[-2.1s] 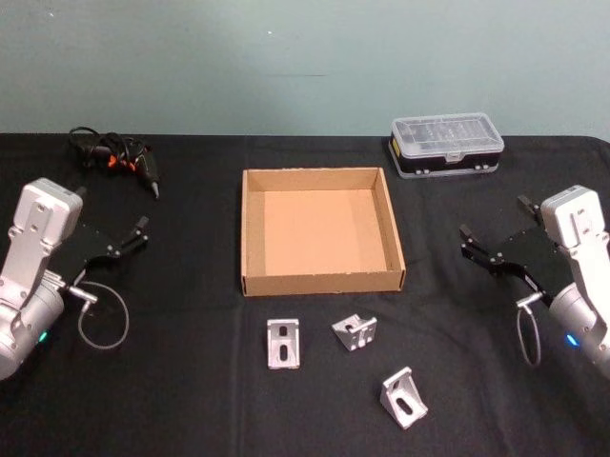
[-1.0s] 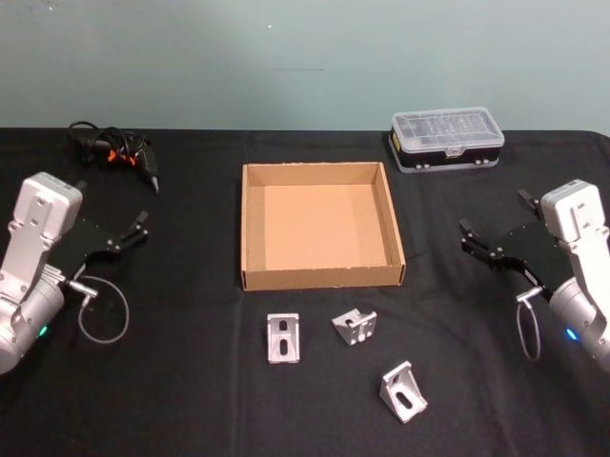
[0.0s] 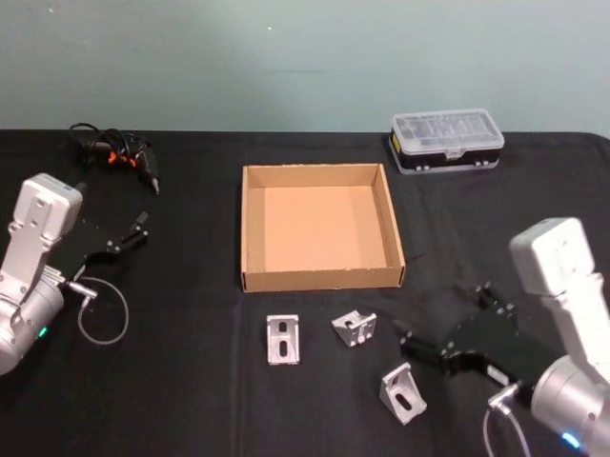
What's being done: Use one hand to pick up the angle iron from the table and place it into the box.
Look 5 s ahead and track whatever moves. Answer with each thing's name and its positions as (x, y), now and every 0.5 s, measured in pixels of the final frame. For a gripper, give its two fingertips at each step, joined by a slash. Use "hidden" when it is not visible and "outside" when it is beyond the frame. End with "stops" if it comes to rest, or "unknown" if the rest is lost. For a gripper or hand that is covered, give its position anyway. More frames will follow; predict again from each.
silver angle bracket: (403, 395) (403, 395) (403, 395) (403, 395) (403, 395) (408, 389) (415, 351) (420, 267) (397, 207) (369, 200) (351, 203)
robot's right gripper: (402, 325)/(458, 287) (387, 387)/(440, 348) (375, 400)/(427, 360) (371, 390)/(422, 352) (373, 391)/(423, 353) (383, 383)/(412, 360) (388, 368)/(412, 349) (405, 255)/(431, 238) (375, 194)/(398, 179) (350, 190)/(371, 177) (345, 195)/(373, 177)

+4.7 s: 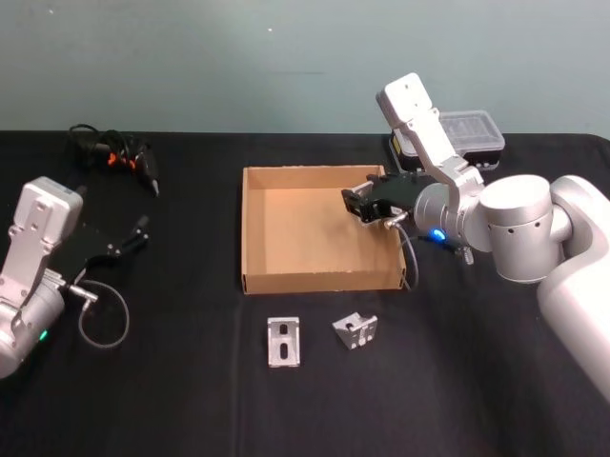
silver angle bracket: (366, 203) (340, 204) stops
robot's right gripper: (348, 193)/(369, 180) (341, 197)/(377, 175) (338, 199)/(382, 172) (333, 208)/(378, 178) (335, 257)/(384, 222) (352, 337)/(404, 303) (343, 327)/(396, 298) (335, 331)/(387, 302) (334, 332)/(385, 304) (343, 326)/(375, 309) (349, 323)/(372, 310)

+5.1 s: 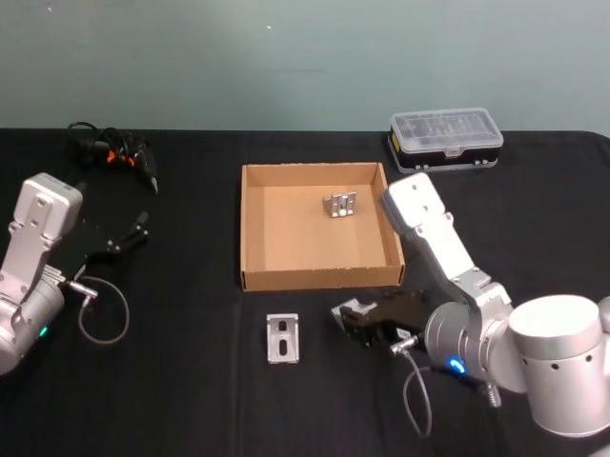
silver angle bracket: (356, 317) (345, 280) (333, 242) (326, 220) (322, 219) (319, 218) (315, 228) stops
robot's right gripper: (348, 316)/(371, 303) (348, 247)/(371, 233) (337, 219)/(359, 208) (317, 213)/(338, 202) (312, 216)/(333, 205) (313, 216)/(334, 205) (308, 219)/(339, 202) (301, 223)/(347, 198) (296, 235)/(341, 205) (298, 295)/(342, 253) (288, 356)/(323, 307)

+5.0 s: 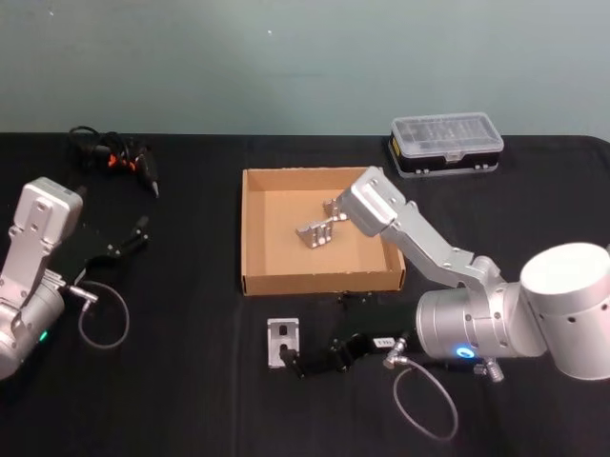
silver angle bracket: (283, 341) (283, 341) (283, 341) (283, 341) (283, 341) (279, 347) (278, 344) (317, 281) (356, 224) (373, 222) (368, 223)
robot's right gripper: (288, 356)/(323, 307) (277, 356)/(309, 307) (273, 346)/(306, 301) (267, 344)/(300, 300) (273, 336)/(295, 307) (283, 325)/(289, 316) (286, 322)/(288, 318) (296, 260)/(299, 256) (363, 209)/(367, 206) (382, 209)/(386, 207) (377, 208)/(381, 205)

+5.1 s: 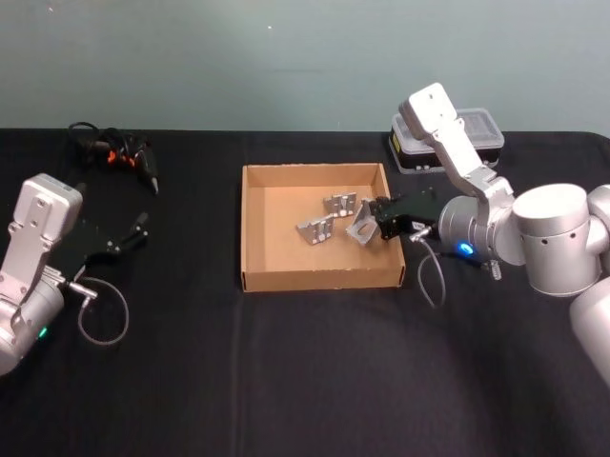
silver angle bracket: (367, 223) (361, 228) (363, 237) stops
robot's right gripper: (376, 208)/(379, 205) (370, 209)/(374, 206) (359, 215)/(382, 200) (350, 221)/(392, 194) (357, 203)/(404, 176) (419, 174)/(477, 158) (445, 192)/(505, 184) (439, 195)/(498, 187) stops

